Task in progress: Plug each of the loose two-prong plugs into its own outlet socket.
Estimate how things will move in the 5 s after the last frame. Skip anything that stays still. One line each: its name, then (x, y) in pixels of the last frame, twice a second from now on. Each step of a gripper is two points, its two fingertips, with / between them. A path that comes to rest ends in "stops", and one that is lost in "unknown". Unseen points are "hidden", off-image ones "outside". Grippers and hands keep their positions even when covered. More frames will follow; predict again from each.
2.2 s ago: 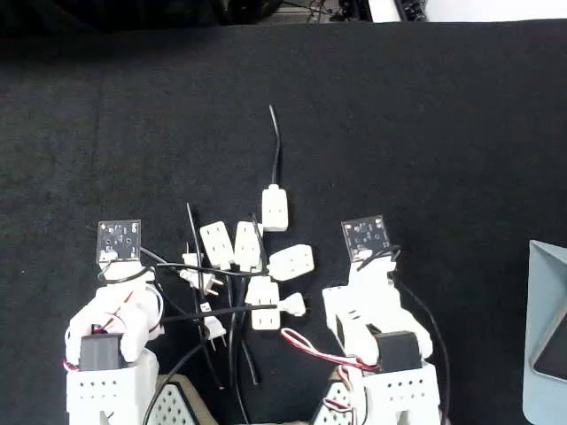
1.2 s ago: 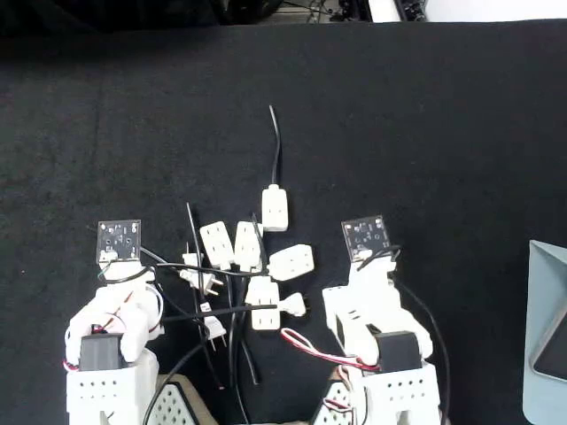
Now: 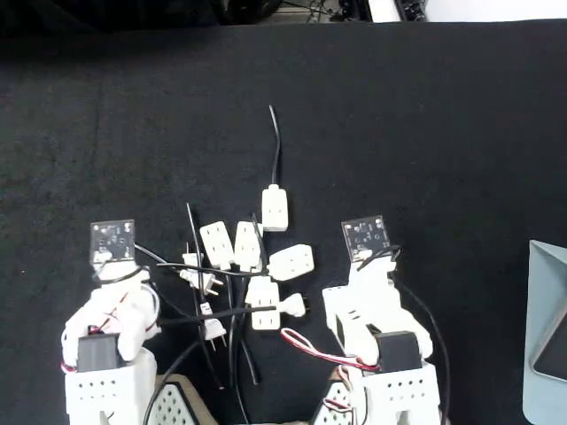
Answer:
white two-prong plug with black cord: (291, 305) (291, 306) (291, 305) hidden hidden hidden hidden hidden (346, 260) (353, 259) (363, 257)
left gripper: (124, 276)/(133, 276) (113, 273)/(125, 270) (99, 268)/(119, 260) stops
right gripper: (356, 285)/(367, 283) (327, 280)/(356, 272) (289, 306)/(308, 280) (289, 317)/(301, 292) (293, 309)/(304, 289) (297, 301)/(307, 286) (305, 291)/(314, 280) (319, 279)/(330, 268) (332, 266)/(345, 257) (344, 262)/(357, 253) (354, 259)/(368, 251)

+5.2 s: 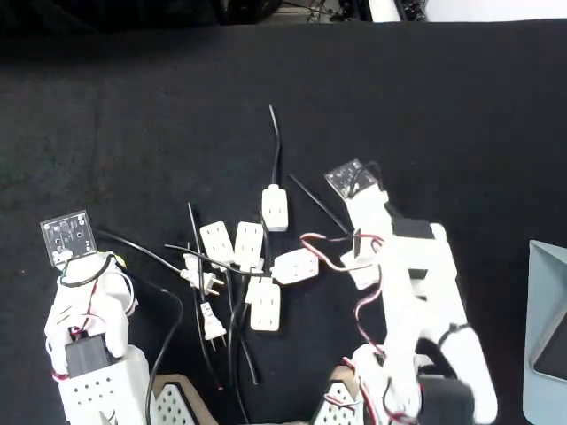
white two-prong plug with black cord: (367, 256) (370, 265) (365, 274) (354, 271) (354, 274) (357, 279) (361, 281) (361, 273) (361, 270) (361, 272) (361, 276)
right gripper: (359, 259)/(372, 250) (362, 267)/(375, 258) (357, 273)/(371, 264) (345, 271)/(360, 263) (346, 273)/(360, 265) (349, 278)/(363, 270) (352, 279)/(366, 271) (352, 272)/(367, 264) stops

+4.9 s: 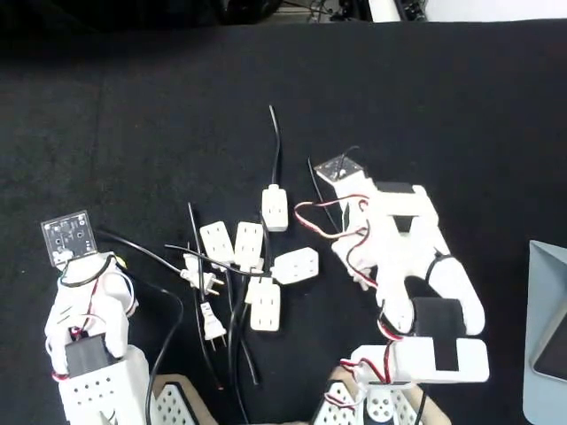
white two-prong plug with black cord: (361, 274) (362, 283) (363, 293) (362, 301) (360, 296) (353, 250) (364, 219) (403, 211) (423, 213) stops
white outlet socket with black cord: (295, 266) (295, 266) (295, 266) (295, 266) (295, 266) (295, 266) (295, 266) (295, 266) (295, 266) (287, 264) (233, 238)
left gripper: (99, 268)/(119, 260) (99, 268)/(119, 260) (99, 268)/(119, 260) (99, 268)/(119, 260) (99, 268)/(118, 261) (96, 268)/(116, 266) (116, 240)/(148, 245) (214, 232)/(249, 257) (277, 243)/(300, 280) (281, 248)/(296, 278) (225, 225)/(246, 244)
right gripper: (352, 272)/(366, 265) (352, 278)/(366, 272) (353, 287)/(367, 281) (352, 293)/(367, 287) (351, 291)/(366, 285) (349, 257)/(364, 251) (358, 228)/(373, 227) (393, 217)/(408, 222) (412, 217)/(426, 224) stops

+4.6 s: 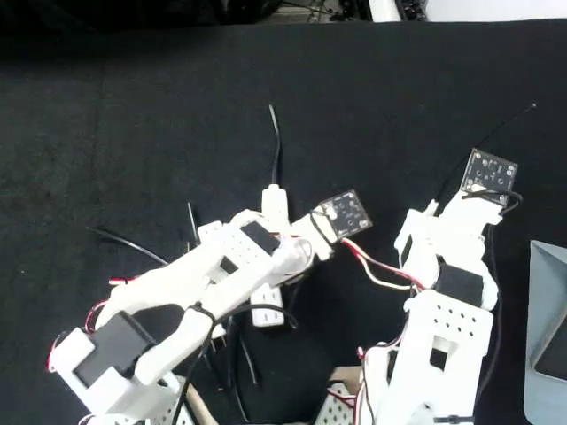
white two-prong plug with black cord: (426, 213) (424, 213) (418, 214) (414, 214) (413, 215) (412, 216) (412, 216) (412, 216) (412, 216) (412, 216) (384, 206)
white outlet socket with black cord: (285, 263) (220, 231) (177, 226) (158, 225) (147, 220) (138, 218) (135, 217) (136, 216) (140, 217) (159, 216) (162, 215)
left gripper: (280, 249)/(293, 276) (211, 219)/(234, 236) (166, 214)/(191, 228) (147, 214)/(173, 223) (135, 208)/(161, 212) (123, 204)/(147, 204) (117, 204)/(141, 205) (117, 209)/(141, 217) (126, 220)/(153, 228) (146, 214)/(172, 224) (125, 213)/(156, 220)
right gripper: (415, 218)/(429, 225) (413, 218)/(427, 225) (407, 219)/(421, 226) (403, 220)/(417, 227) (402, 221)/(417, 227) (402, 222)/(416, 228) (401, 222)/(415, 228) (401, 222)/(415, 228) (401, 222)/(415, 228) (401, 222)/(415, 228) (374, 213)/(390, 215)

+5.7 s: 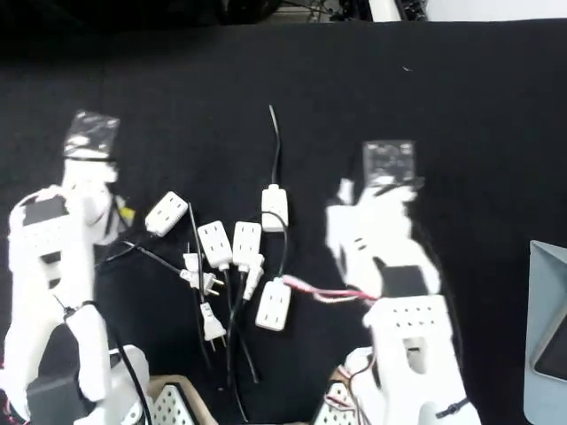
white two-prong plug with black cord: (346, 193) (264, 186) (208, 191) (197, 206) (198, 207) (194, 205) (172, 190) (172, 194) stops
left gripper: (96, 212)/(133, 214) (78, 220)/(116, 216) (82, 206)/(123, 198) (116, 178)/(162, 171) (144, 177)/(198, 175) (91, 186)/(142, 169) (67, 224)/(111, 197) (69, 226)/(111, 199) (70, 229)/(113, 202) (70, 229)/(113, 203) (73, 234)/(116, 208)
right gripper: (336, 199)/(353, 197) (257, 193)/(273, 187) (202, 199)/(218, 190) (192, 215)/(208, 204) (192, 214)/(208, 204) (188, 210)/(204, 200) (166, 195)/(181, 186) (166, 199)/(181, 190) stops

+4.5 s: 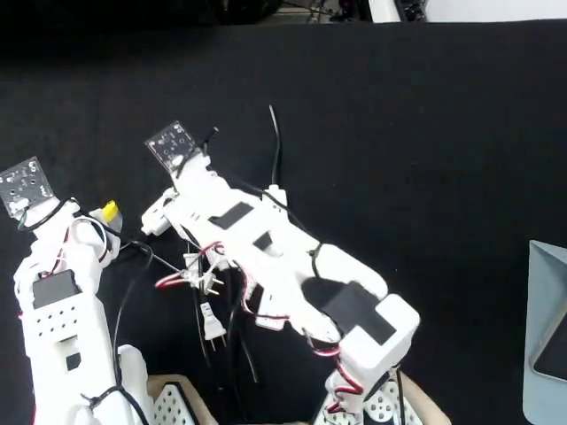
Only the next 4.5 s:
white two-prong plug with black cord: (173, 197) (170, 197) (167, 196) (166, 196) (171, 192) (206, 166) (242, 144) (279, 122) (286, 118) (286, 118)
white outlet socket with black cord: (161, 214) (161, 214) (159, 214) (159, 215) (164, 210) (196, 182) (229, 158) (262, 134) (268, 129) (268, 129)
right gripper: (167, 203)/(182, 193) (164, 202)/(179, 192) (160, 201)/(175, 191) (159, 202)/(175, 192) (164, 197)/(179, 188) (193, 182)/(211, 172) (215, 185)/(241, 173) (237, 189)/(270, 175) (235, 215)/(267, 199) (227, 247)/(255, 230)

